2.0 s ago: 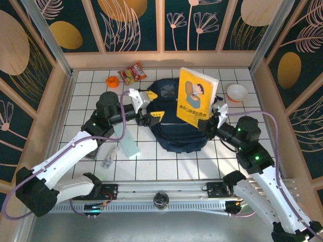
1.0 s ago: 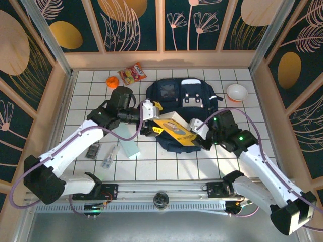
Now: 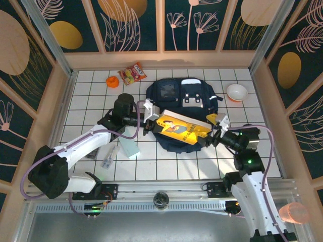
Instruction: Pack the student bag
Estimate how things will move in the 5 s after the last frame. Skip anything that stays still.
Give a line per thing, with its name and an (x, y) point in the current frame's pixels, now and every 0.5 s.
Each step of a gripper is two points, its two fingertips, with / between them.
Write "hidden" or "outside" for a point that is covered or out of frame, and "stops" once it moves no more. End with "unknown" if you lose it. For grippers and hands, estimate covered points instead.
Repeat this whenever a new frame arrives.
yellow book: (183, 128) (188, 124) (194, 118) (213, 102) (219, 111) (222, 112) (236, 110) (244, 118) (219, 118) (193, 112) (186, 105)
robot's left gripper: (169, 123)/(169, 125) (172, 118)/(172, 120) (175, 112)/(174, 118) (171, 103)/(175, 118) (180, 117)/(182, 134) (180, 118)/(183, 131) (181, 111)/(181, 111) (182, 91)/(183, 91) (182, 86)/(183, 86) (184, 85)/(184, 86) (185, 85)/(185, 85)
robot's right gripper: (195, 131)/(206, 118) (196, 132)/(200, 123) (199, 128)/(199, 126) (221, 110)/(223, 111) (223, 118)/(224, 119) (224, 119)/(226, 120) (234, 118)/(236, 119) (247, 125)/(248, 127) (219, 122)/(220, 124) (195, 117)/(195, 119) (191, 104)/(191, 106)

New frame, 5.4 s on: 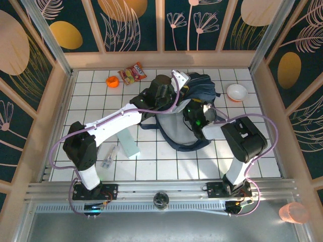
navy blue backpack: (183, 111) (183, 111) (182, 111) (181, 110) (181, 109) (181, 109) (182, 106) (184, 103) stops
robot's left gripper: (186, 86)/(186, 86) (183, 84)/(183, 84) (181, 85)/(182, 85) (182, 105)/(186, 110) (147, 93)/(159, 98) (135, 101)/(147, 102) (138, 102)/(149, 104) (147, 103)/(156, 106) (151, 107)/(158, 111) (151, 113)/(157, 118) (152, 118)/(157, 123)
robot's right gripper: (186, 100)/(186, 103) (184, 102)/(186, 116) (189, 109)/(196, 121) (203, 106)/(216, 114) (181, 122)/(197, 118) (173, 141)/(182, 132) (181, 127)/(181, 127) (190, 117)/(190, 117) (194, 115)/(194, 115) stops

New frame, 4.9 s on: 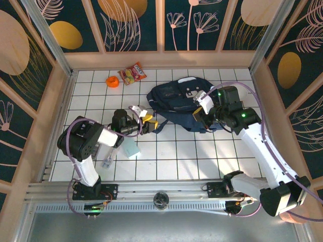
robot's left gripper: (152, 117)/(157, 122) (155, 115)/(159, 119) (152, 110)/(159, 117) (159, 117)/(160, 118) (157, 115)/(159, 118) (157, 114)/(160, 120) (155, 115)/(160, 120) (159, 113)/(160, 115) (159, 116)/(159, 116) (162, 122)/(162, 122) (162, 124)/(162, 124)
robot's right gripper: (194, 114)/(194, 114) (194, 114)/(194, 114) (194, 114)/(194, 114) (194, 114)/(194, 114) (194, 114)/(194, 114) (194, 115)/(194, 115) (194, 116)/(194, 116) (194, 116)/(194, 116) (195, 116)/(195, 116) (186, 121)/(186, 121) (178, 119)/(180, 118)

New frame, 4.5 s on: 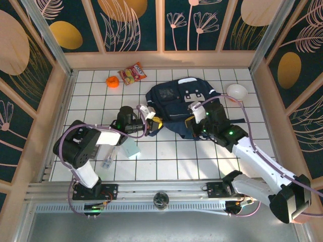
navy blue backpack: (184, 107) (181, 107) (180, 109) (180, 110) (178, 110) (176, 109) stops
robot's left gripper: (162, 122)/(162, 122) (162, 123)/(162, 123) (162, 127)/(162, 127) (162, 131)/(162, 131) (168, 137)/(168, 137) (167, 136)/(167, 136) (168, 136)/(168, 136) (170, 136)/(170, 136) (175, 138)/(176, 139) (177, 138)/(179, 147) (160, 121)/(163, 135)
robot's right gripper: (186, 121)/(186, 121) (178, 118)/(180, 118) (183, 131)/(190, 134) (187, 139)/(190, 143) (184, 133)/(186, 136) (187, 127)/(192, 134) (193, 138)/(198, 145) (189, 139)/(192, 144) (184, 137)/(187, 141) (187, 130)/(192, 135) (197, 127)/(203, 131)

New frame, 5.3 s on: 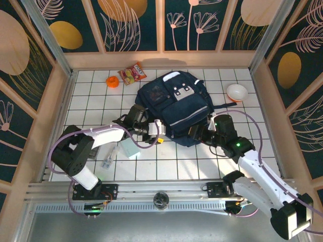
navy blue backpack: (176, 107) (176, 108) (176, 108) (176, 108) (176, 108) (176, 108) (175, 108) (175, 108) (177, 109) (181, 111) (182, 112)
robot's left gripper: (163, 127)/(163, 139) (165, 131)/(164, 139) (165, 134)/(165, 134) (166, 134)/(166, 134) (166, 133)/(166, 133) (166, 132)/(166, 132) (167, 132)/(167, 132) (165, 130)/(165, 131) (160, 125)/(160, 125) (155, 116)/(158, 122) (157, 118)/(159, 133)
robot's right gripper: (190, 131)/(196, 134) (181, 130)/(187, 133) (174, 126)/(182, 129) (170, 128)/(178, 130) (170, 131)/(176, 132) (175, 128)/(177, 129) (178, 130)/(179, 130) (198, 129)/(198, 129) (185, 136)/(185, 136) (173, 139)/(173, 139) (172, 139)/(172, 139)

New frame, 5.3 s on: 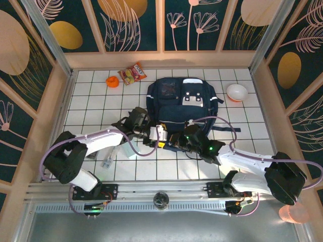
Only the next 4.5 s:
navy blue backpack: (182, 113) (181, 113) (180, 111) (179, 111) (179, 111) (179, 111) (178, 112) (177, 113) (176, 114) (176, 117)
robot's left gripper: (165, 130)/(164, 143) (163, 135)/(163, 135) (156, 128)/(156, 128) (161, 124)/(161, 138) (170, 133)/(169, 141) (164, 131)/(164, 131) (161, 132)/(161, 132) (160, 129)/(160, 129) (158, 124)/(160, 137) (169, 125)/(168, 139)
robot's right gripper: (171, 139)/(172, 139) (175, 133)/(175, 133) (182, 130)/(182, 130) (181, 131)/(182, 131) (181, 132)/(181, 132) (195, 125)/(195, 125) (207, 123)/(207, 123) (213, 120)/(213, 120) (214, 115)/(217, 119) (209, 120)/(213, 123)

